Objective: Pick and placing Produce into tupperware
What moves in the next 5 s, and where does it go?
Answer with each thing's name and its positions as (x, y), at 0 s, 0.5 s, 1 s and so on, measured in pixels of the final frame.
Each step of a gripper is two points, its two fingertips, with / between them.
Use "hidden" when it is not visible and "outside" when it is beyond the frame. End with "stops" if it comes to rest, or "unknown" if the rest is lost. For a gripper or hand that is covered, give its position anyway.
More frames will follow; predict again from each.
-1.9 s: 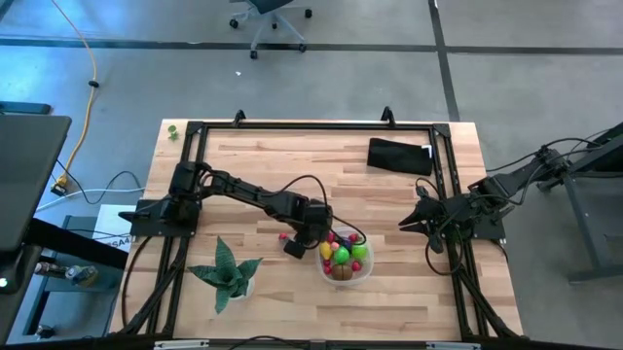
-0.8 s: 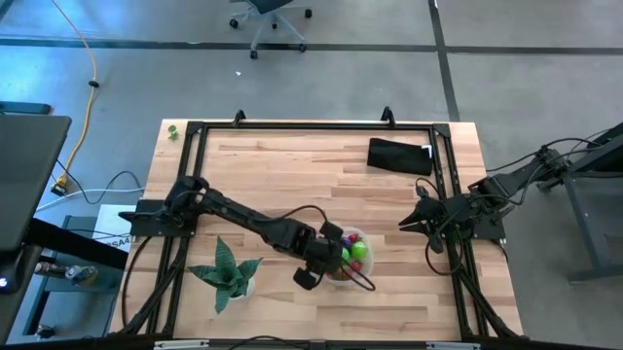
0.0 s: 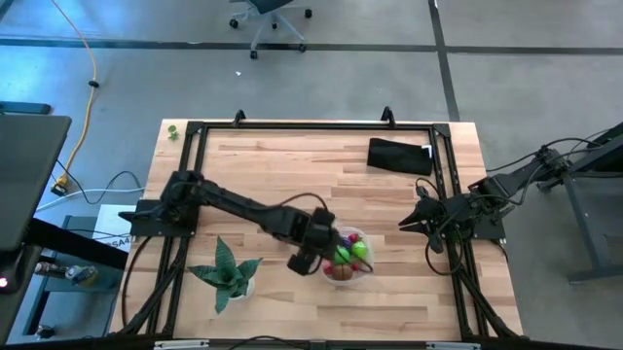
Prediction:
robot's left gripper: (327, 240)/(320, 252) (311, 225)/(308, 234) (320, 238)/(316, 245) (328, 242)/(324, 249) (326, 227)/(323, 234) (328, 229)/(323, 236) (330, 227)/(323, 237) (329, 229)/(323, 238) (324, 229)/(320, 236) stops

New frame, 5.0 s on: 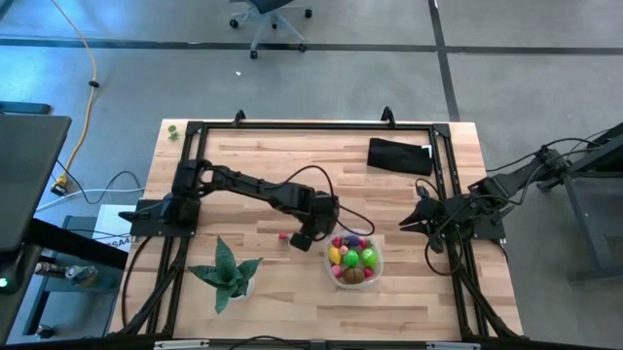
robot's left gripper: (323, 226)/(320, 233) (341, 228)/(337, 236) (325, 230)/(321, 237) (310, 235)/(306, 242) (316, 245)/(313, 252) (317, 247)/(313, 254) stops

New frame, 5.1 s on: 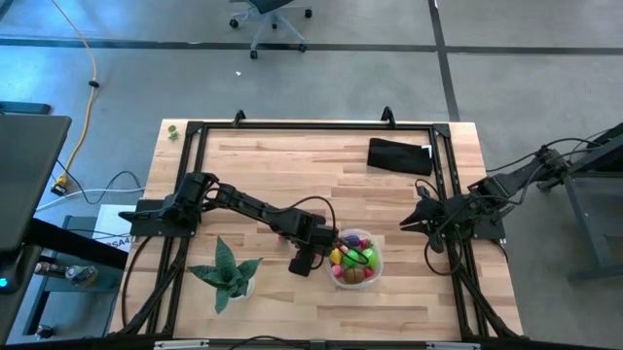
robot's left gripper: (316, 249)/(313, 257) (316, 250)/(314, 256) (314, 247)/(312, 253) (319, 229)/(317, 235) (352, 244)/(348, 251) (344, 254)/(340, 260) (340, 252)/(334, 263) (336, 243)/(330, 257) (297, 225)/(292, 239) (285, 232)/(278, 244) (287, 234)/(276, 244)

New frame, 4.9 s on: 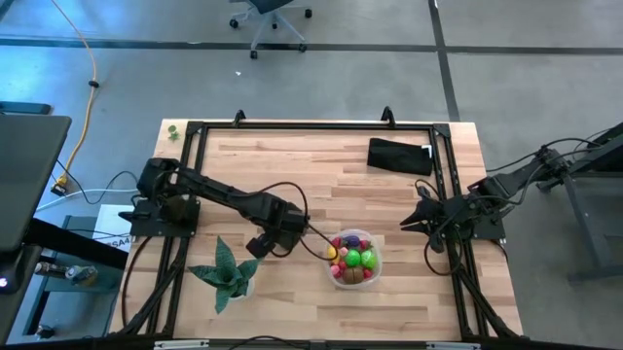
robot's left gripper: (286, 235)/(276, 245) (288, 231)/(278, 240) (289, 231)/(279, 240) (290, 235)/(279, 243) (291, 236)/(280, 244) (290, 237)/(282, 243) (296, 235)/(289, 241) (329, 224)/(322, 231) (352, 250)/(345, 258) (346, 255)/(339, 261) (343, 255)/(335, 263)

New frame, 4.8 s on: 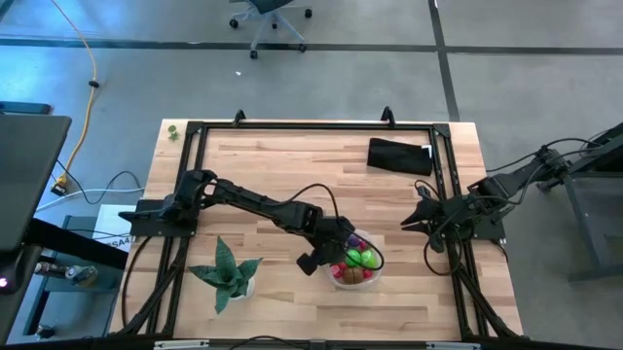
robot's left gripper: (341, 256)/(334, 263) (344, 254)/(334, 264) (339, 227)/(331, 236) (326, 174)/(321, 182) (323, 163)/(319, 171) (308, 155)/(306, 160) (274, 153)/(274, 156) (242, 155)/(242, 155) (237, 160)/(237, 160) (230, 172)/(230, 172) (229, 171)/(229, 171)
robot's right gripper: (402, 229)/(401, 226) (402, 229)/(401, 226) (402, 229)/(401, 226) (402, 229)/(401, 226) (402, 229)/(401, 226) (402, 229)/(401, 226) (402, 229)/(401, 226) (402, 229)/(401, 226) (401, 225)/(400, 221) (398, 220)/(398, 217) (410, 171)/(410, 168)

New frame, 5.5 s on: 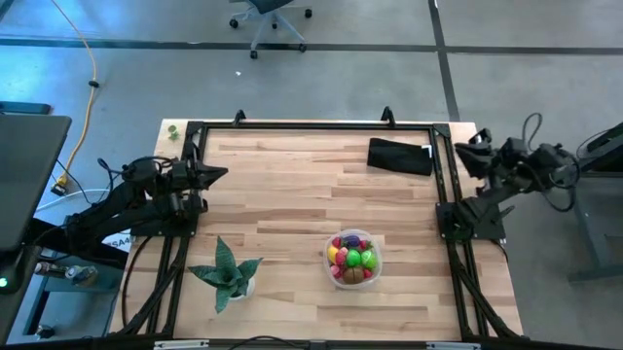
robot's left gripper: (229, 170)/(229, 170) (230, 170)/(230, 170) (231, 177)/(231, 177) (229, 176)/(229, 176) (240, 168)/(240, 168) (245, 173)/(245, 173) stops
robot's right gripper: (456, 150)/(456, 146) (425, 182)/(424, 179) (407, 201)/(406, 199) (399, 209)/(398, 206) stops

